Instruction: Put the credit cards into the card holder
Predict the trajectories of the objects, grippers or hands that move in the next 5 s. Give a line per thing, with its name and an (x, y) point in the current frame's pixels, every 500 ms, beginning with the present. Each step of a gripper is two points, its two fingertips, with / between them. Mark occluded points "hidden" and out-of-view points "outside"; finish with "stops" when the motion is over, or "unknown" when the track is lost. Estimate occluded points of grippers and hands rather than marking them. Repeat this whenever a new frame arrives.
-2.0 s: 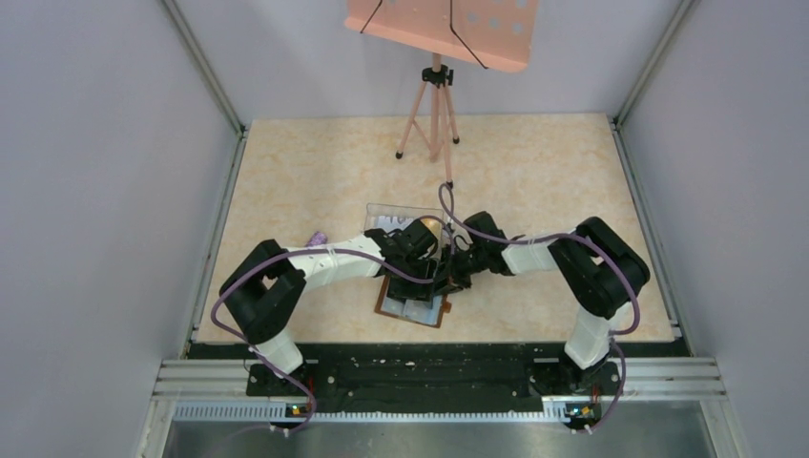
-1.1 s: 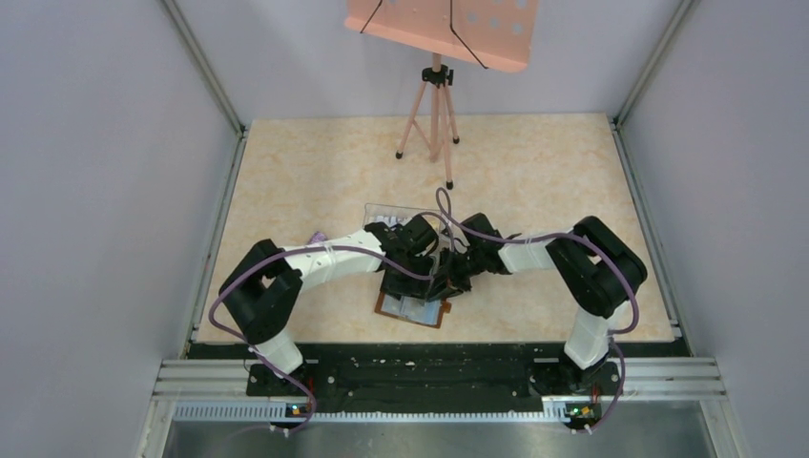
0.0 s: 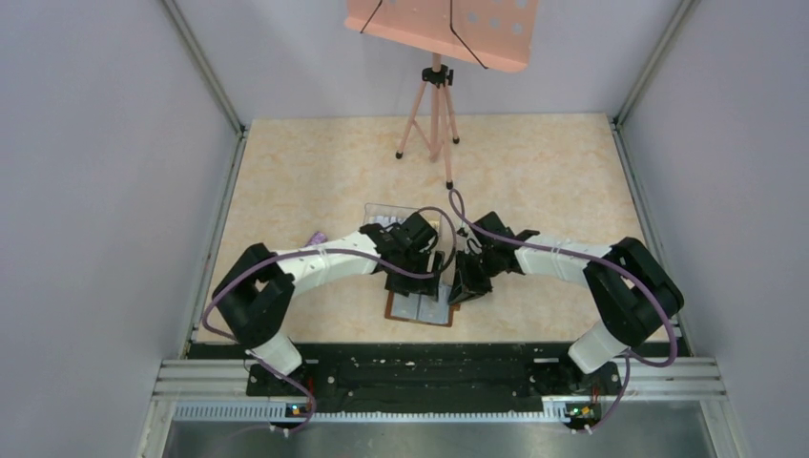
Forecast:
brown leather card holder: (421, 304) (422, 303) (426, 301) (431, 298) (429, 295) (427, 297) (426, 300) (422, 304) (426, 309) (431, 313) (435, 316)
robot's left gripper: (409, 294)/(436, 298) (375, 304)/(402, 298) (400, 303)/(411, 299) (419, 294)/(420, 294) (412, 288)/(412, 288) (409, 292)/(409, 292) (408, 293)/(408, 293) (401, 294)/(401, 294) (404, 294)/(413, 296) (421, 298)/(433, 299) (431, 308)/(441, 309)
robot's right gripper: (449, 301)/(452, 301) (453, 304)/(454, 304) (453, 307)/(453, 307) (452, 307)/(452, 307) (450, 293)/(458, 294) (441, 295)/(448, 296) (443, 309)/(446, 309) (448, 315)/(449, 315) (448, 319)/(452, 320) (446, 318)/(452, 319) (449, 327)/(456, 329)

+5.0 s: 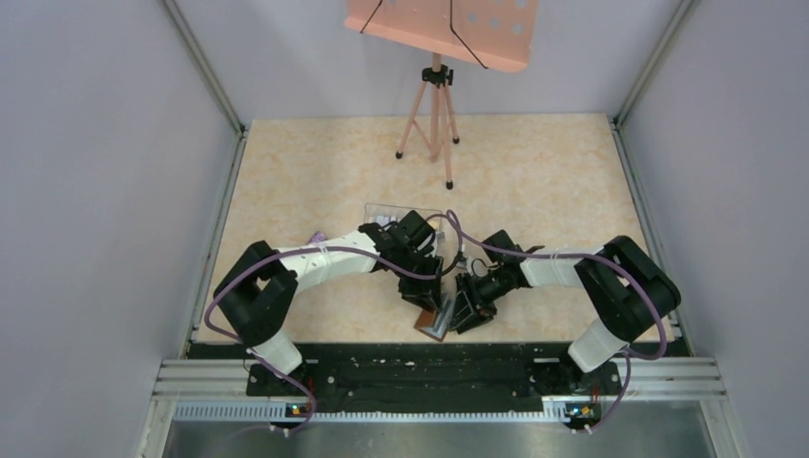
robot's left gripper: (431, 309)/(442, 309) (437, 312)/(446, 312) (443, 315)/(454, 315) (441, 324)/(441, 324) (434, 322)/(434, 322) (427, 312)/(431, 312) (419, 308)/(419, 308) stops
robot's right gripper: (449, 328)/(456, 330) (452, 314)/(461, 316) (451, 308)/(458, 311) (451, 321)/(456, 323) (450, 333)/(455, 335) (448, 324)/(458, 327) (441, 306)/(443, 307) (442, 314)/(443, 315) (446, 317)/(452, 319) (443, 304)/(447, 306) (439, 311)/(444, 313)

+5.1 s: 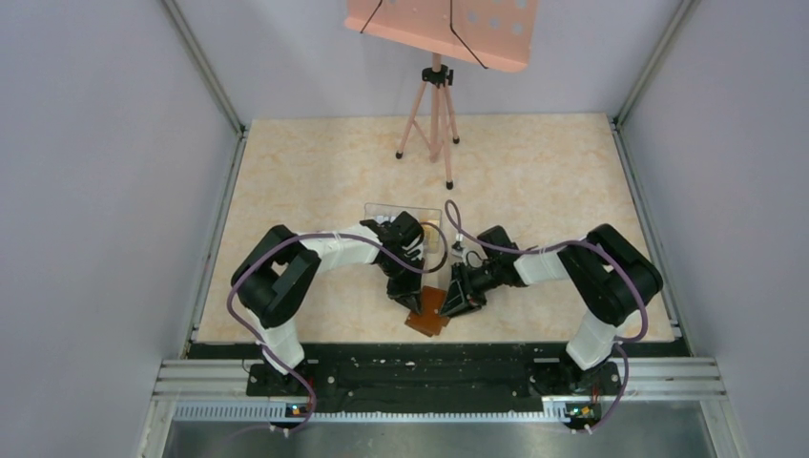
robot's left gripper: (421, 313)/(421, 313) (425, 314)/(425, 314) (426, 314)/(426, 314) (409, 307)/(420, 308) (408, 310)/(423, 311) (425, 306)/(436, 307) (438, 317)/(446, 318) (444, 319)/(446, 319) (443, 319)/(443, 319) (439, 309)/(439, 309) (437, 310)/(437, 310)
robot's right gripper: (439, 314)/(444, 316) (444, 328)/(449, 329) (448, 332)/(456, 334) (446, 305)/(449, 306) (452, 309)/(459, 311) (449, 304)/(452, 304) stops

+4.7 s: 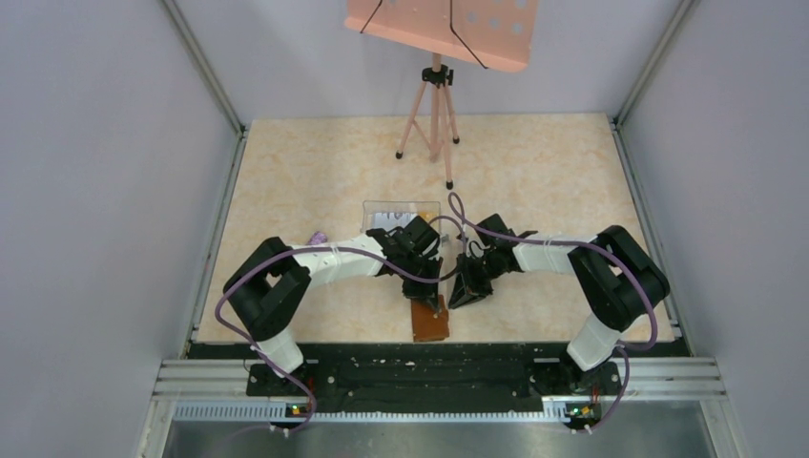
robot's left gripper: (438, 309)/(438, 309) (435, 310)/(435, 310) (430, 313)/(430, 313) (426, 314)/(426, 314) (424, 314)/(424, 314) (426, 314)/(426, 314) (424, 315)/(424, 315) (420, 315)/(420, 315) stops
robot's right gripper: (450, 305)/(452, 306) (447, 300)/(448, 300) (434, 300)/(434, 300) (434, 312)/(434, 312) (432, 307)/(437, 308) (424, 304)/(430, 306) (425, 306)/(425, 306) (426, 304)/(426, 304) (427, 304)/(427, 304) stops

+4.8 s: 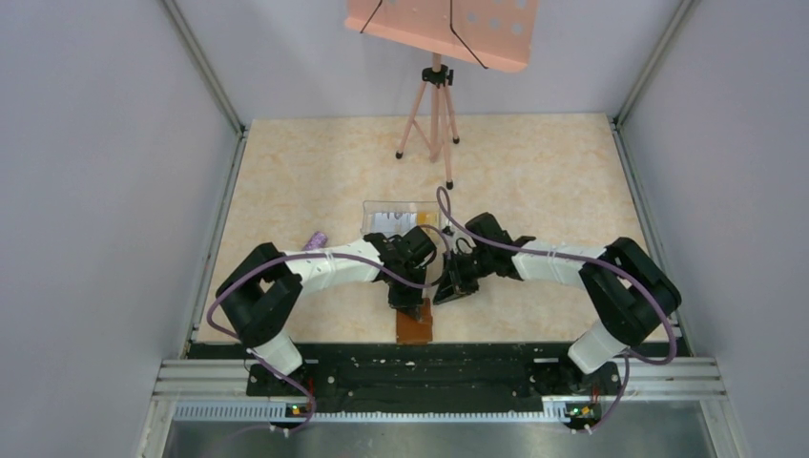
robot's left gripper: (418, 318)/(418, 318) (416, 318)/(416, 318) (415, 317)/(415, 317) (409, 320)/(409, 320) (390, 304)/(411, 308) (387, 286)/(411, 282) (372, 267)/(396, 252) (324, 250)/(345, 230) (267, 242)/(297, 224) (266, 239)/(299, 227) (275, 225)/(308, 219)
robot's right gripper: (434, 301)/(434, 301) (428, 319)/(428, 319) (425, 321)/(425, 321) (425, 321)/(425, 321) (422, 314)/(427, 314) (420, 290)/(434, 290) (454, 251)/(476, 256) (499, 229)/(530, 236) (535, 237)/(571, 245) (546, 229)/(583, 232) (542, 218)/(579, 219)

